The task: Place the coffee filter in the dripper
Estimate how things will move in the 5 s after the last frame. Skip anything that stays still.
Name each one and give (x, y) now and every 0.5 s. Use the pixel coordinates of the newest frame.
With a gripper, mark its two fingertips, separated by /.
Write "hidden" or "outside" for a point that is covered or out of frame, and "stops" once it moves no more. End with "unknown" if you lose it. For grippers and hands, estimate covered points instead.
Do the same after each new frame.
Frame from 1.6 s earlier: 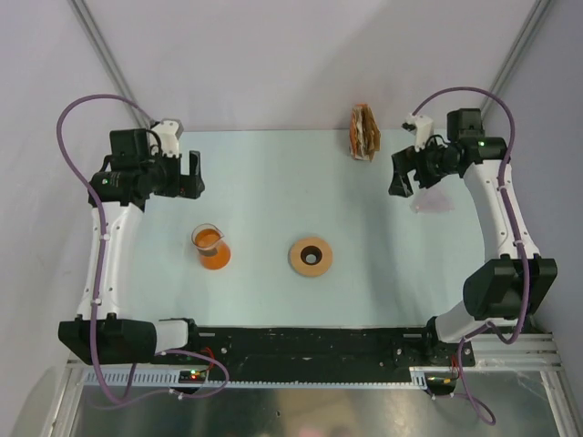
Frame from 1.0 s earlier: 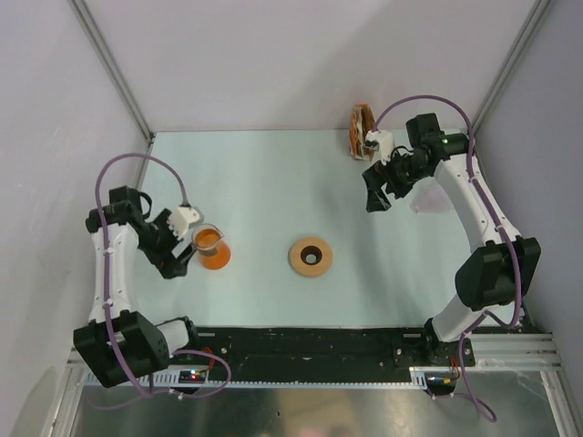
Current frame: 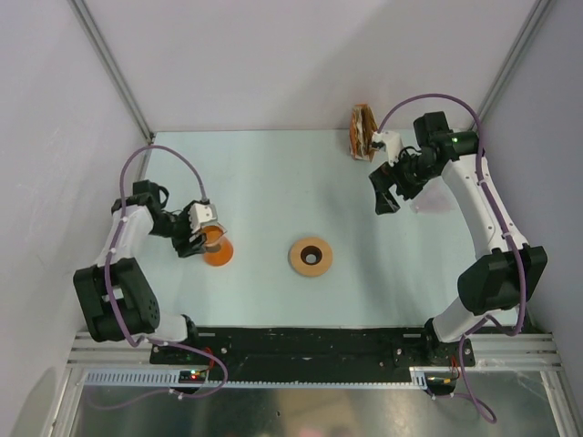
glass carafe with orange liquid: (216, 245) (235, 248) (254, 250) (273, 253) stops
wooden dripper ring: (311, 257) (311, 257) (311, 257) (311, 257) (311, 257) (311, 257) (317, 252) (327, 242) (325, 201) (286, 198) (278, 203)
robot's left gripper: (203, 231)/(207, 251) (230, 233)/(231, 252) (254, 241)/(256, 258) (258, 243)/(264, 267) (211, 214)/(231, 239) (190, 205)/(218, 226) (186, 207)/(214, 228) (193, 207)/(220, 228) (214, 185)/(237, 196) (250, 208)/(257, 212) (260, 212)/(262, 213)
robot's right gripper: (378, 212)/(396, 194) (380, 213)/(399, 196) (385, 218)/(404, 202) (379, 225)/(398, 211) (347, 228)/(360, 229) (325, 243)/(337, 247) (319, 253)/(324, 254) (341, 238)/(342, 239) (337, 200)/(337, 201) (302, 198)/(302, 198) (295, 201)/(295, 202)

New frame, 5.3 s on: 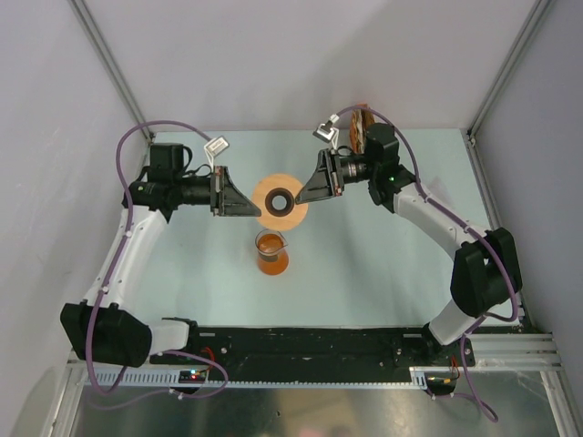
wooden dripper ring: (280, 202) (278, 225) (271, 233) (269, 233) stops
clear pink dripper cone: (432, 200) (432, 200) (432, 200) (432, 200) (432, 200) (432, 200) (432, 200) (432, 200) (434, 200) (435, 199) (428, 185)
robot's left gripper: (261, 213)/(261, 213) (259, 233)/(259, 233) (254, 244)/(254, 244) (252, 242)/(252, 242) (253, 242)/(253, 242) (252, 245)/(253, 241) (242, 252)/(252, 239) (195, 204)/(222, 205) (161, 146)/(197, 157) (169, 157)/(204, 168) (172, 164)/(205, 175)
robot's right gripper: (295, 201)/(295, 201) (308, 191)/(315, 194) (329, 198)/(341, 194) (336, 199)/(349, 194) (338, 198)/(351, 193) (339, 198)/(352, 194) (339, 198)/(352, 193) (362, 190)/(381, 182) (436, 183)/(462, 178) (436, 192)/(456, 186) (428, 192)/(428, 192)

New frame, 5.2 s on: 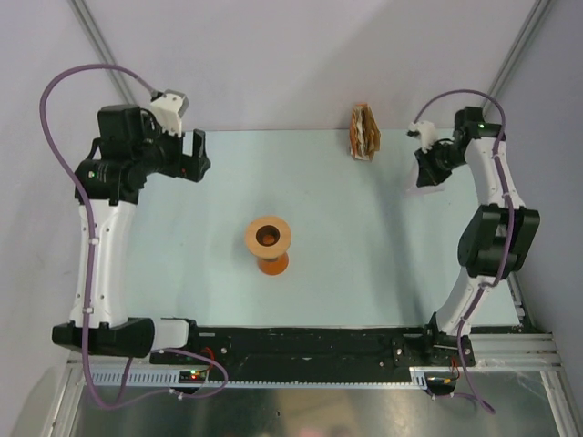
clear pink dripper cone: (424, 179) hidden (323, 183) (318, 182) (316, 184) (293, 196) (268, 211) (265, 227) (268, 222) stops
robot's left gripper: (176, 152)/(210, 163) (234, 133)/(261, 154) (281, 155)/(299, 173) (296, 161)/(304, 169) (302, 168)/(304, 170) (293, 177)/(293, 177) (251, 202)/(251, 202) (248, 216)/(248, 216) (251, 211)/(251, 211) stops
robot's right gripper: (417, 184)/(417, 184) (356, 196)/(356, 196) (329, 202)/(329, 202) (323, 203)/(323, 203) (323, 204)/(323, 204) (326, 213)/(322, 177) (326, 176)/(347, 145) (291, 203)/(307, 196) (287, 211)/(303, 205) (288, 220)/(300, 214) (287, 222)/(292, 220)

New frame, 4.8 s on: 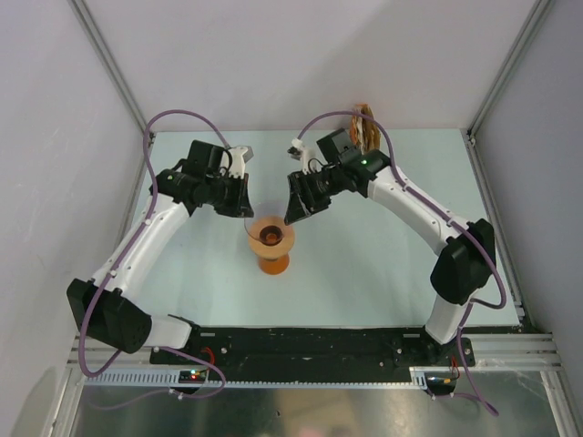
robot's left gripper: (253, 215)/(253, 215) (253, 216)/(253, 216) (254, 217)/(254, 217) (254, 217)/(254, 217) (254, 217)/(254, 217) (253, 216)/(254, 216) (246, 226)/(260, 229) (233, 204)/(260, 210) (207, 161)/(238, 168) (204, 160)/(234, 168) (200, 162)/(230, 169)
robot's right gripper: (286, 222)/(295, 219) (290, 224)/(290, 224) (290, 224)/(290, 224) (289, 224)/(289, 224) (289, 224)/(289, 224) (288, 224)/(289, 224) (280, 233)/(292, 229) (281, 212)/(299, 206) (364, 144)/(382, 139) (388, 147)/(401, 145) (381, 148)/(390, 145)

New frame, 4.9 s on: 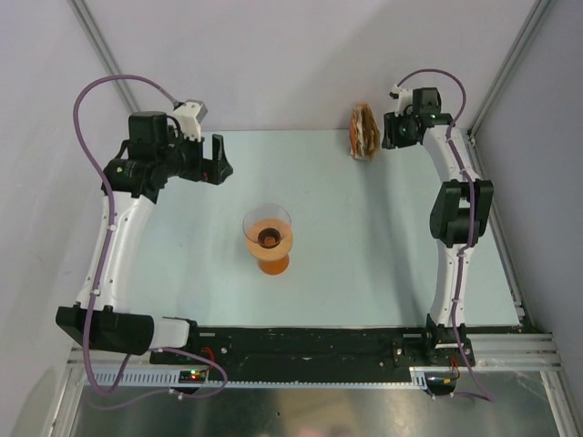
brown paper coffee filter: (372, 131) (370, 131) (372, 131) (371, 131) (371, 131) (371, 131) (374, 130) (376, 124) (379, 117) (367, 131) (344, 163)
robot's left gripper: (201, 162)/(231, 169) (196, 163)/(226, 169) (194, 163)/(225, 169) (194, 164)/(224, 169) (194, 164)/(224, 169) (194, 164)/(224, 168) (194, 164)/(224, 168) (194, 164)/(224, 169) (194, 161)/(224, 167) (204, 143)/(230, 155) (238, 142)/(256, 166)
robot's right gripper: (383, 146)/(393, 144) (374, 153)/(380, 151) (379, 150)/(379, 150) (376, 149)/(380, 147) (377, 158)/(381, 156) (378, 154)/(379, 154) (380, 152)/(380, 152) (383, 155)/(383, 155) (388, 143)/(388, 143) (384, 141)/(384, 141) (357, 159)/(357, 159)

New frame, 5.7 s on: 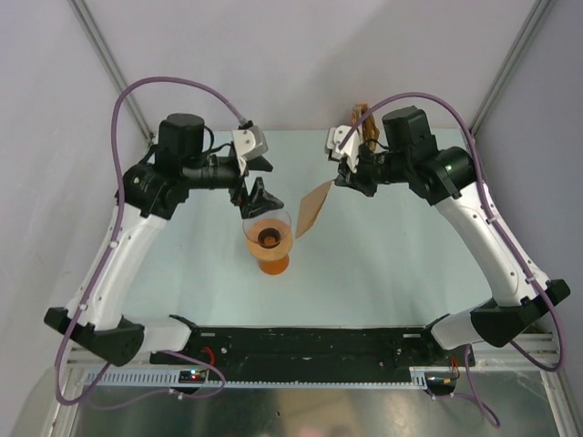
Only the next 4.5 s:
brown paper coffee filter: (312, 207) (304, 203) (302, 206) (302, 202) (298, 201) (298, 203) (298, 208) (299, 201) (300, 183) (299, 196)
robot's left gripper: (274, 169)/(284, 204) (281, 177)/(295, 212) (290, 188)/(303, 221) (286, 191)/(298, 215) (284, 190)/(294, 208) (287, 195)/(291, 207) (292, 205)/(292, 206) (289, 189)/(289, 189) (295, 186)/(295, 186) (299, 197)/(299, 197)
robot's right gripper: (336, 182)/(336, 182) (331, 186)/(331, 186) (330, 190)/(330, 190) (331, 190)/(331, 190) (325, 198)/(325, 198) (324, 206)/(324, 206) (324, 220)/(324, 220) (340, 204)/(345, 179) (330, 192)/(333, 176) (321, 194)/(321, 194)

